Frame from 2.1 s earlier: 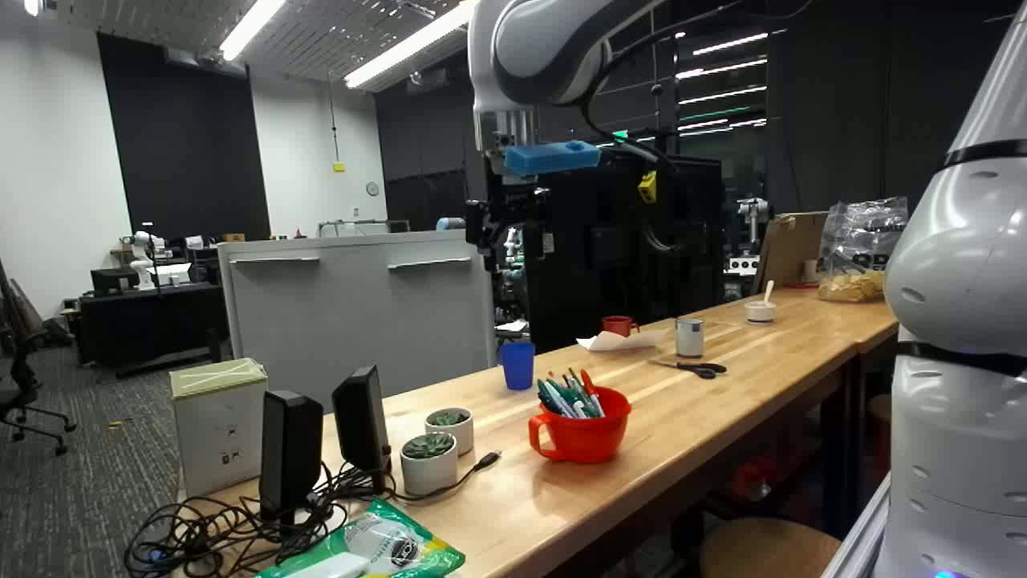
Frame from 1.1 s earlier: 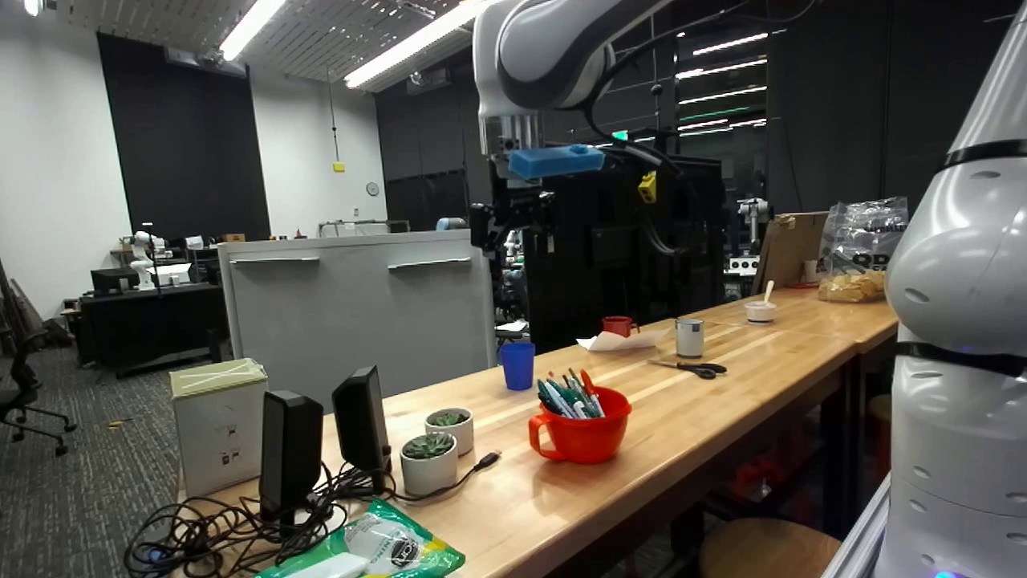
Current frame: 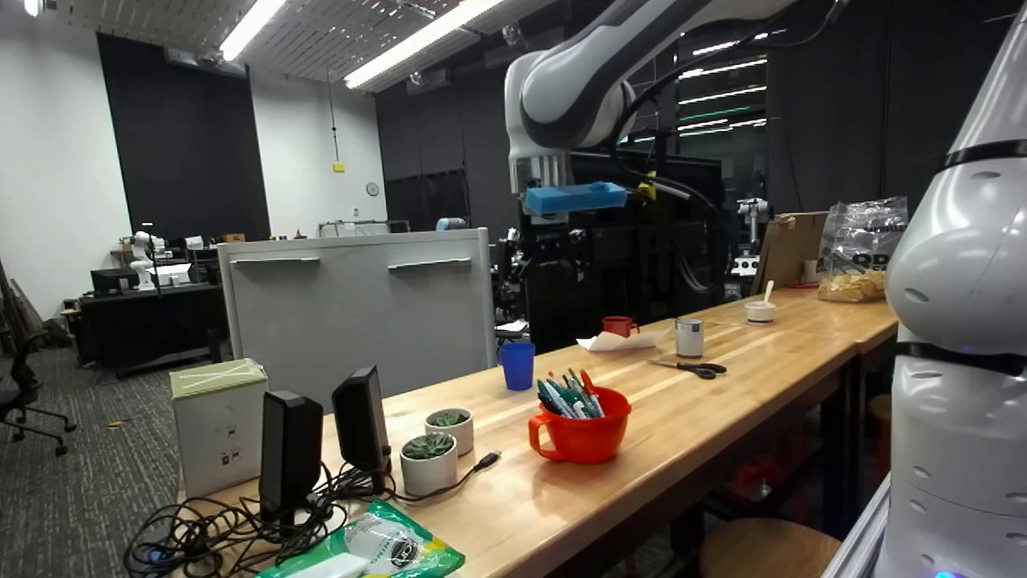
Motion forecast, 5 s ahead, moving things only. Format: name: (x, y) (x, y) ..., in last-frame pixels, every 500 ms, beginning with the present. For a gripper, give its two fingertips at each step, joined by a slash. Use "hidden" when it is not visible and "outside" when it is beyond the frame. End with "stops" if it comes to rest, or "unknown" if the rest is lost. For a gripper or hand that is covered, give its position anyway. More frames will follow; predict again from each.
gripper: (570, 299)/(522, 308) (577, 319)/(528, 327) (584, 339)/(535, 345) (588, 345)/(540, 351) (593, 350)/(544, 356) (607, 371)/(559, 376) (609, 384)/(560, 387) (613, 385)/(564, 388) (612, 384)/(563, 390) (615, 385)/(566, 393) (615, 394)/(567, 403)

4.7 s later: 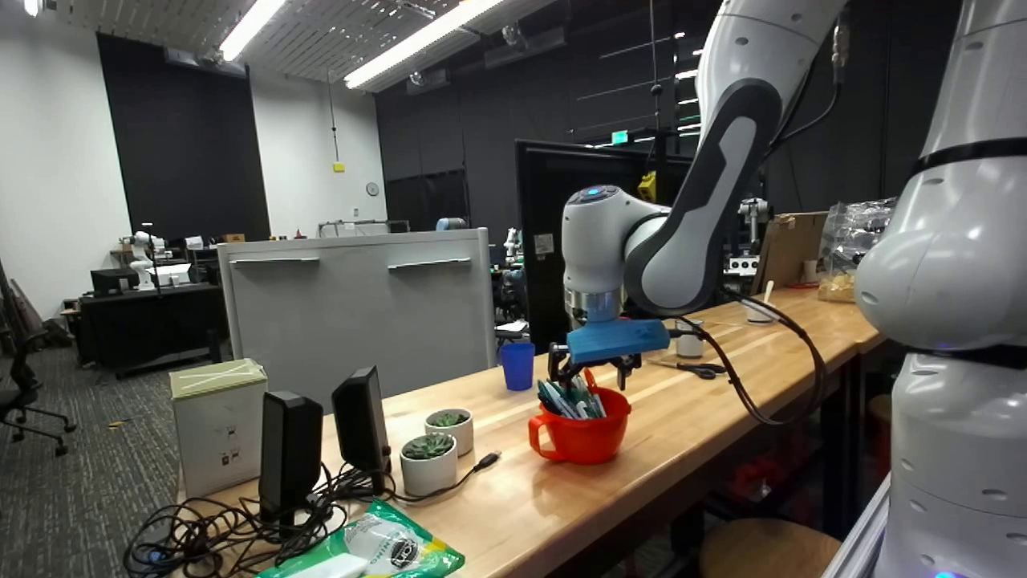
gripper: (616, 389)/(568, 397) (614, 394)/(566, 402) (619, 391)/(571, 402) (631, 389)/(584, 404) (650, 371)/(604, 393) (639, 371)/(593, 395) (620, 382)/(571, 397) (605, 395)/(556, 405) (594, 393)/(546, 402) stops

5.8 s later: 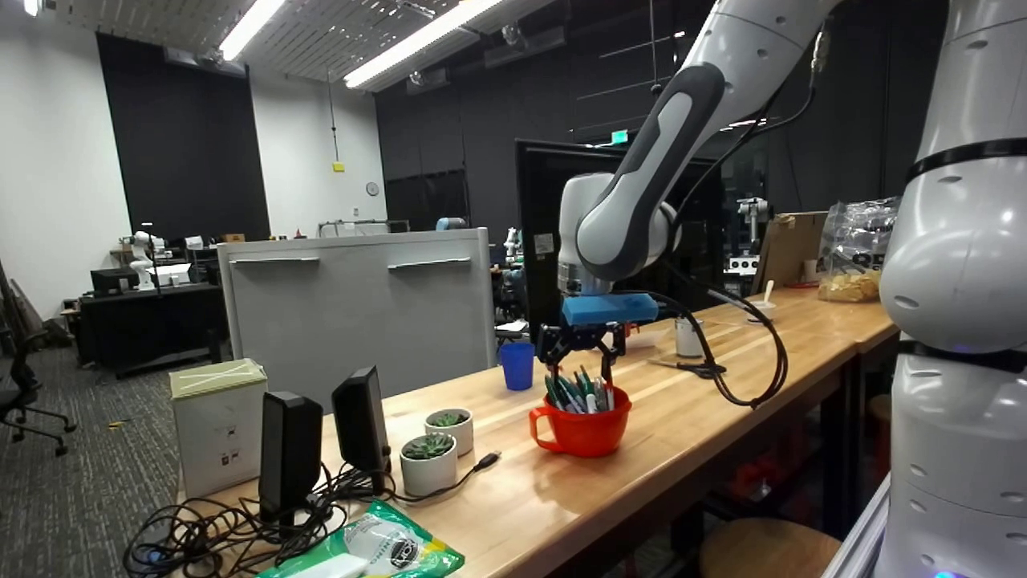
white marker with green cap: (573, 401) (584, 396) (587, 395) (585, 395) (582, 395) (579, 394) (578, 393) (579, 393) (579, 393) (577, 391) (572, 378)
gripper: (601, 380)/(554, 385) (617, 381)/(571, 387) (617, 383)/(570, 389) (611, 385)/(564, 391) (605, 389)/(558, 395) (598, 391)/(552, 395) (597, 395)/(551, 398) (589, 401)/(561, 403) (579, 404)/(569, 405) (577, 404)/(568, 405) (569, 382)/(560, 383)

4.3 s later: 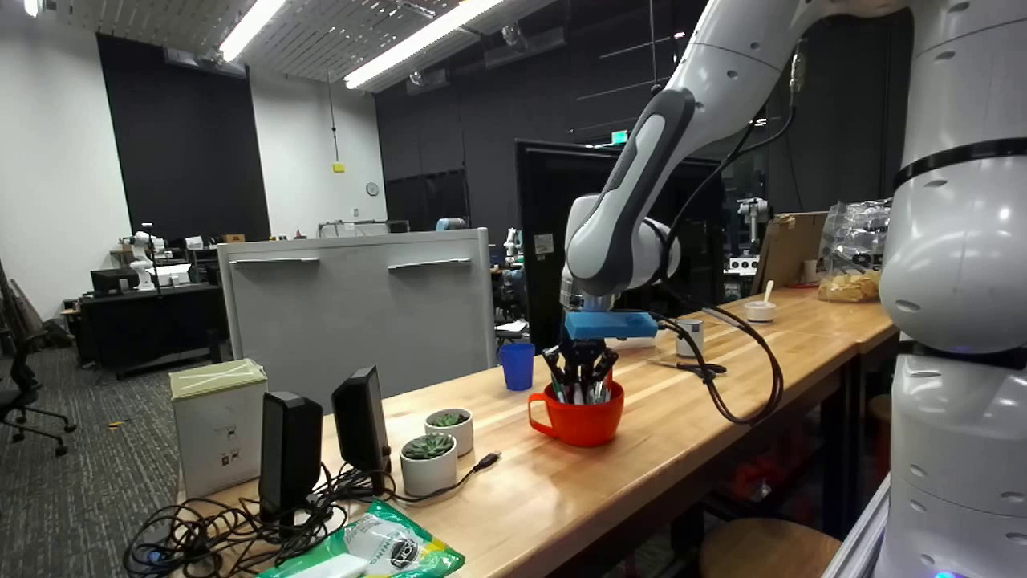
white marker with green cap: (578, 393) (574, 385) (568, 366) (562, 344) (567, 326) (585, 305) (618, 289) (649, 286) stops
gripper: (578, 405)/(568, 405) (573, 395)/(564, 396) (565, 366)/(556, 367) (558, 341)/(549, 342) (560, 319)/(551, 320) (574, 299)/(565, 300) (616, 282)/(607, 283) (655, 280)/(646, 281) stops

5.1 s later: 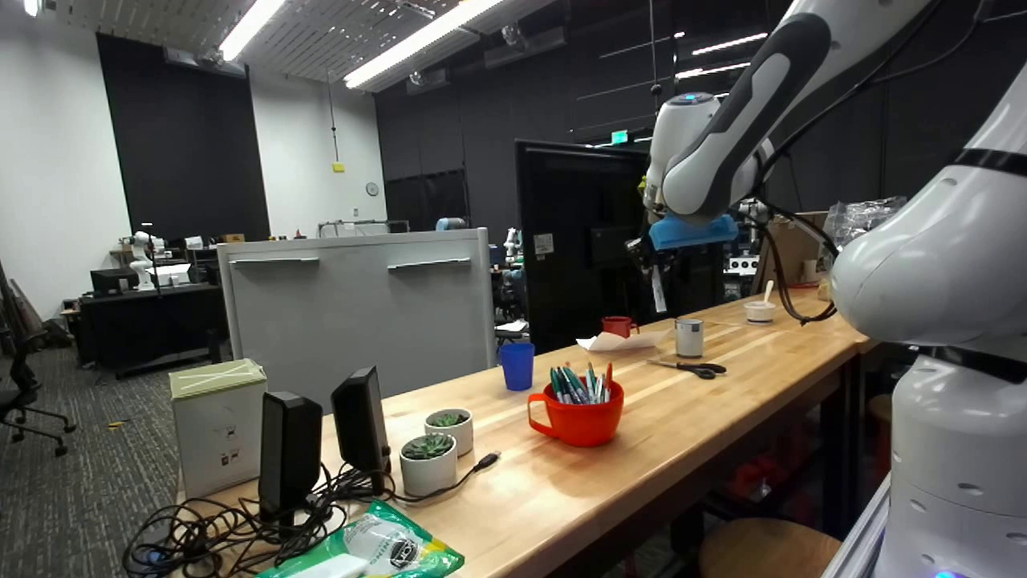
white marker with green cap: (656, 287) (659, 289) (650, 305) (639, 325) (646, 339) (654, 355) (661, 373) stops
gripper: (655, 281)/(646, 282) (657, 283)/(648, 284) (647, 302)/(639, 303) (638, 322)/(630, 323) (641, 333)/(634, 335) (651, 352)/(645, 355) (658, 367)/(651, 370) (661, 371)/(648, 376) (662, 362)/(635, 374) (653, 335)/(624, 347) (649, 310)/(620, 320)

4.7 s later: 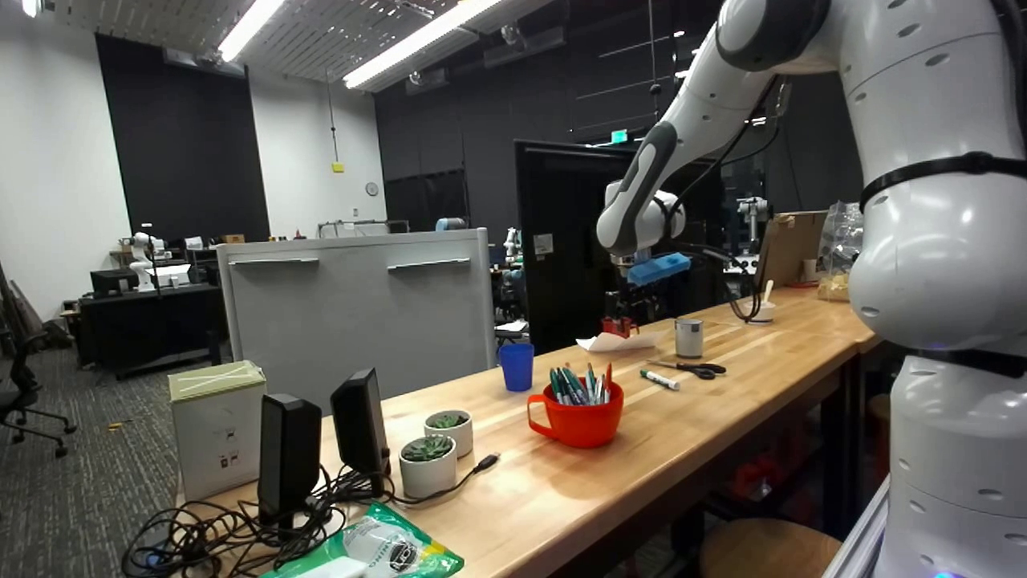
gripper: (650, 322)/(622, 333) (649, 302)/(620, 311) (657, 284)/(629, 292) (658, 286)/(631, 293) (658, 286)/(631, 293) (647, 294)/(621, 302) (611, 312)/(585, 321) (579, 322)/(552, 331) (552, 331)/(524, 340) (541, 327)/(513, 336) (547, 342)/(520, 351)

